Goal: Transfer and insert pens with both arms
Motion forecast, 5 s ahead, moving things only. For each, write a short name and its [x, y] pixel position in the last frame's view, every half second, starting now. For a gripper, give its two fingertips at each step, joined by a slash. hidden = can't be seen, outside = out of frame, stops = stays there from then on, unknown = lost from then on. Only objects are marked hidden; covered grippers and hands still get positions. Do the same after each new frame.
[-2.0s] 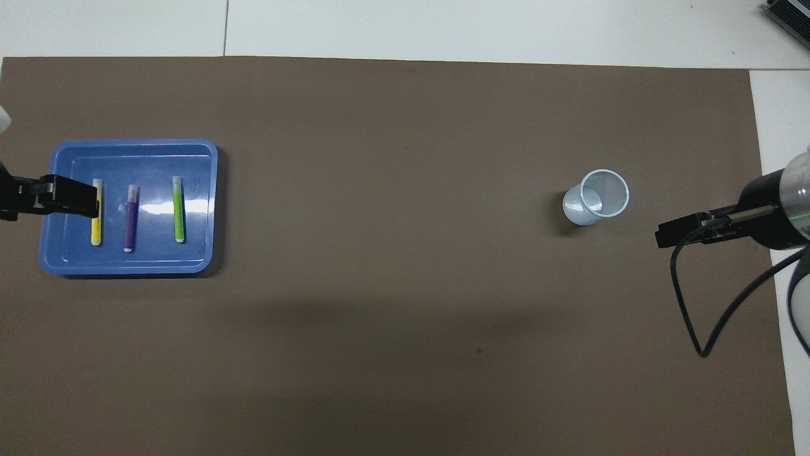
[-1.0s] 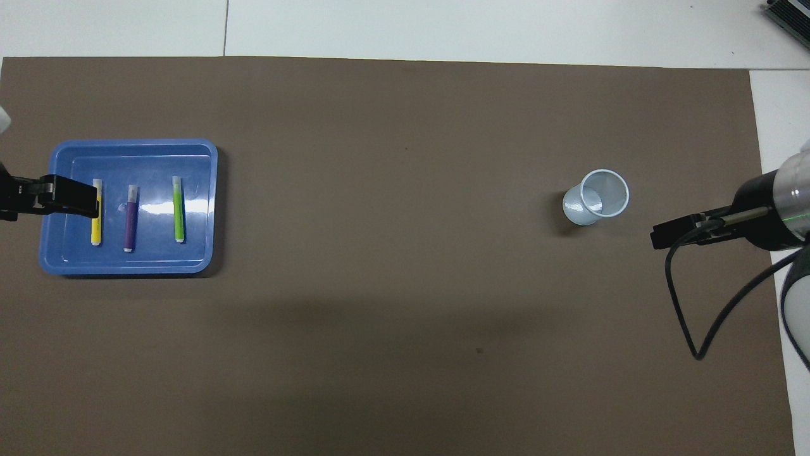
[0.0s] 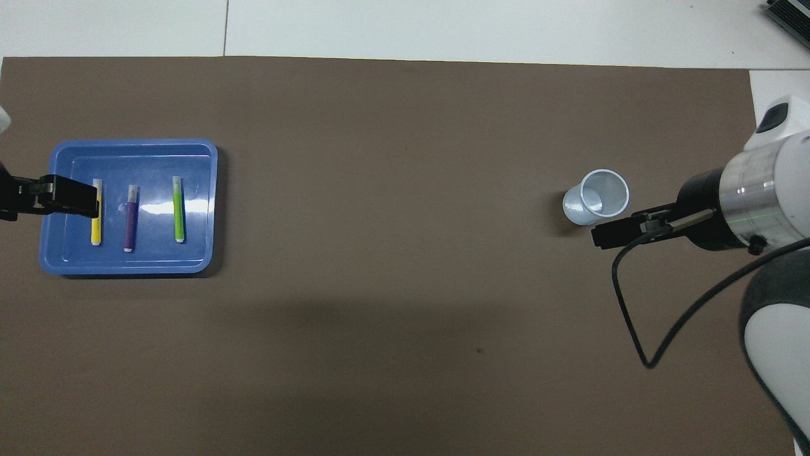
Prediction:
robot's left gripper: [90, 208]/[13, 211] [90, 208]/[14, 211] [90, 208]/[14, 211] [90, 208]/[14, 211] [90, 208]/[14, 211] [90, 208]/[14, 211] [90, 209]/[13, 213] [52, 235]/outside [55, 224]/outside [73, 195]/[20, 204] [88, 186]/[39, 192]
robot's right gripper: [659, 223]/[598, 237] [574, 225]/[512, 228] [508, 230]/[447, 224] [456, 242]/[394, 232] [426, 240]/[365, 227] [404, 243]/[345, 222] [375, 250]/[315, 232] [369, 254]/[308, 237] stops

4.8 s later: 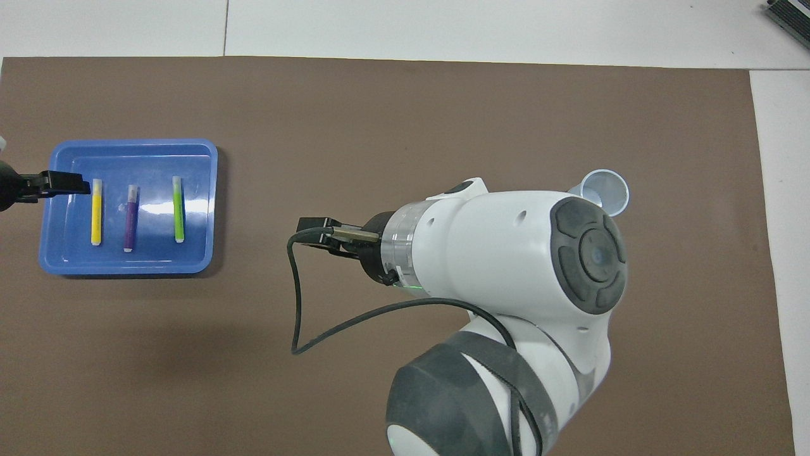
yellow pen: [96, 212] [96, 212] [96, 212] [96, 212] [98, 212] [99, 212] [96, 211] [74, 205] [76, 221] [86, 240] [176, 236]
robot's left gripper: [83, 187]/[32, 195] [87, 190]/[43, 196] [96, 192]/[64, 196] [103, 193]/[75, 197] [108, 199]/[84, 202] [102, 203]/[93, 204] [100, 202]/[93, 203] [75, 194]/[67, 195] [72, 202]/[64, 204] [89, 226]/[80, 232] [190, 225]/[184, 234]

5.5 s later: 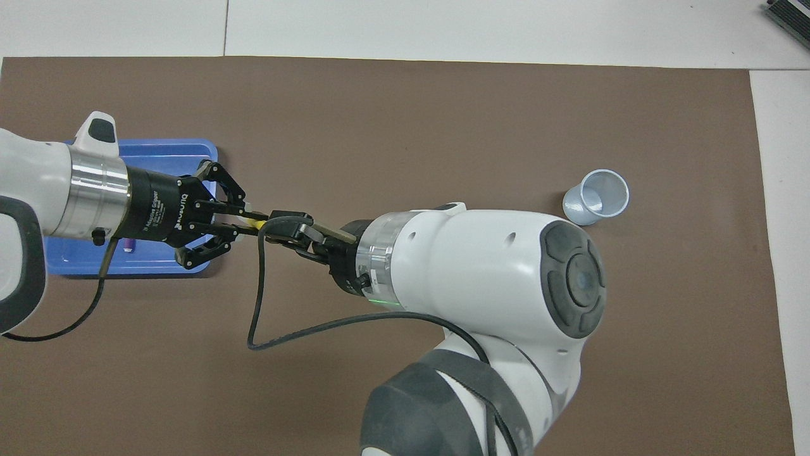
yellow pen: [267, 231] [281, 231] [295, 232] [296, 233] [296, 232] [296, 232] [295, 232] [317, 235] [388, 229] hidden [586, 175]
robot's left gripper: [259, 217]/[256, 228] [284, 214]/[282, 226] [291, 220]/[289, 232] [293, 222]/[291, 233] [293, 222]/[291, 233] [293, 222]/[291, 233] [293, 219]/[290, 236] [252, 205]/[228, 262] [202, 223]/[156, 256] [139, 226]/[87, 234] [132, 206]/[81, 208]
robot's right gripper: [332, 266]/[274, 235] [329, 262]/[273, 230] [331, 237]/[284, 213] [320, 231]/[287, 214] [317, 239]/[286, 224] [306, 234]/[295, 229] [306, 235]/[295, 230] [316, 240]/[305, 237] [395, 225]/[384, 226] [496, 203]/[487, 209] [588, 172]/[581, 181]

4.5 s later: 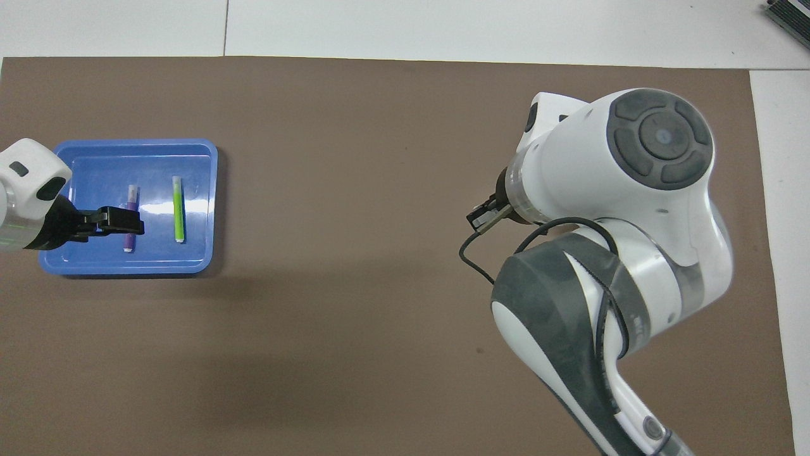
yellow pen: hidden [586, 175] [599, 175] [609, 177] [596, 196] hidden hidden hidden hidden hidden [602, 190]
purple pen: [130, 218] [130, 218] [130, 218] [130, 218] [130, 218] [130, 218] [130, 218] [129, 218] [126, 221] [118, 226] [113, 242]
robot's left gripper: [138, 225]/[85, 232] [131, 205]/[80, 207] [128, 192]/[83, 195] [136, 190]/[99, 190] [136, 200]/[103, 201] [138, 204]/[109, 205] [137, 204]/[116, 205] [133, 204]/[123, 204] [132, 205]/[124, 205] [117, 205]/[109, 207] [113, 225]/[105, 229]
robot's right gripper: [501, 201]/[492, 207] [592, 171]/[585, 179] [611, 167]/[606, 176] [616, 173]/[611, 181] [619, 173]/[607, 195] [609, 161]/[580, 207] [542, 193]/[498, 231] [507, 216]/[457, 237] [457, 239]/[403, 241] [436, 249]/[382, 240] [413, 261]/[359, 245]

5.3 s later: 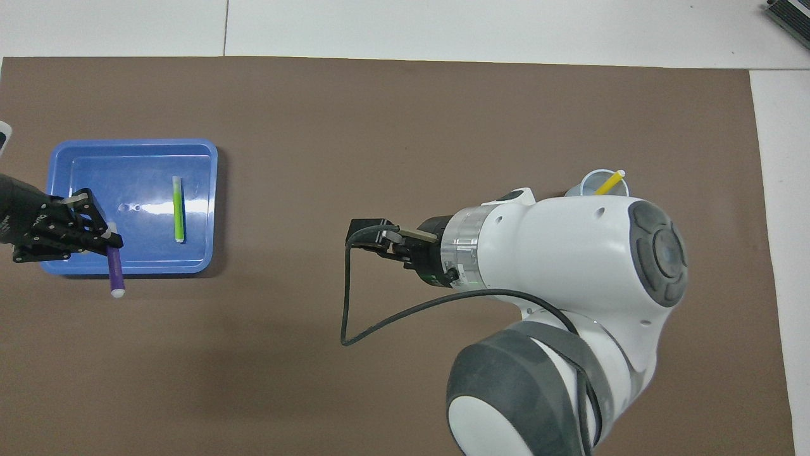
purple pen: [114, 260] [187, 264] [266, 244] [313, 235] [326, 233] stops
robot's left gripper: [117, 241]/[109, 247] [186, 244]/[178, 252] [267, 230]/[262, 240] [317, 221]/[314, 232] [321, 222]/[318, 233] [321, 222]/[318, 233] [321, 222]/[318, 232] [321, 222]/[318, 233] [321, 222]/[318, 233] [321, 222]/[318, 233] [321, 208]/[312, 243]
robot's right gripper: [405, 261]/[351, 241] [385, 269]/[336, 237] [373, 269]/[328, 231] [366, 271]/[324, 238] [364, 265]/[329, 238] [355, 260]/[334, 244] [354, 258]/[335, 245] [355, 245]/[336, 231] [351, 246]/[336, 234] stops

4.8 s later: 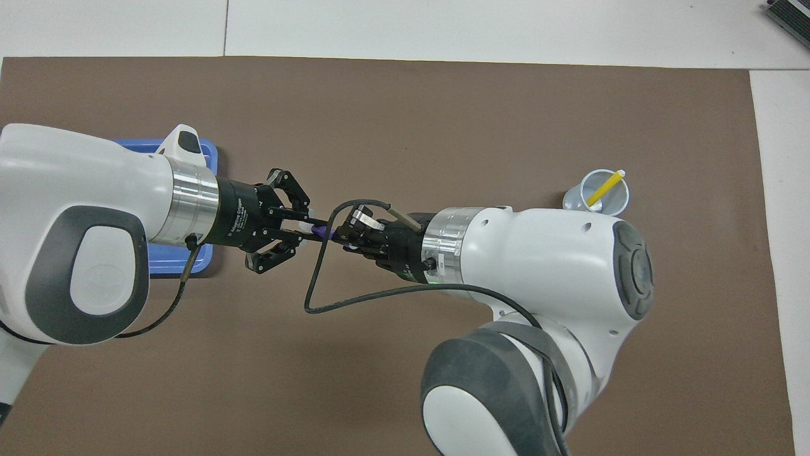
purple pen: [328, 233] [338, 235] [415, 227] [526, 201] [594, 180] [615, 177] [603, 184] hidden [600, 185] hidden hidden
robot's left gripper: [321, 222]/[318, 233] [305, 189]/[289, 248] [268, 206]/[236, 257] [232, 213]/[187, 248] [198, 209]/[145, 226] [176, 184]/[127, 193] [180, 182]/[137, 190] [184, 189]/[146, 194] [188, 197]/[155, 201] stops
robot's right gripper: [346, 243]/[337, 236] [350, 247]/[340, 241] [434, 229]/[424, 231] [541, 195]/[533, 203] [615, 168]/[610, 178] [627, 170]/[622, 180] [627, 159]/[611, 194] [599, 183]/[556, 227] [612, 213]/[561, 250] [570, 218]/[517, 246] [506, 227]/[450, 236]

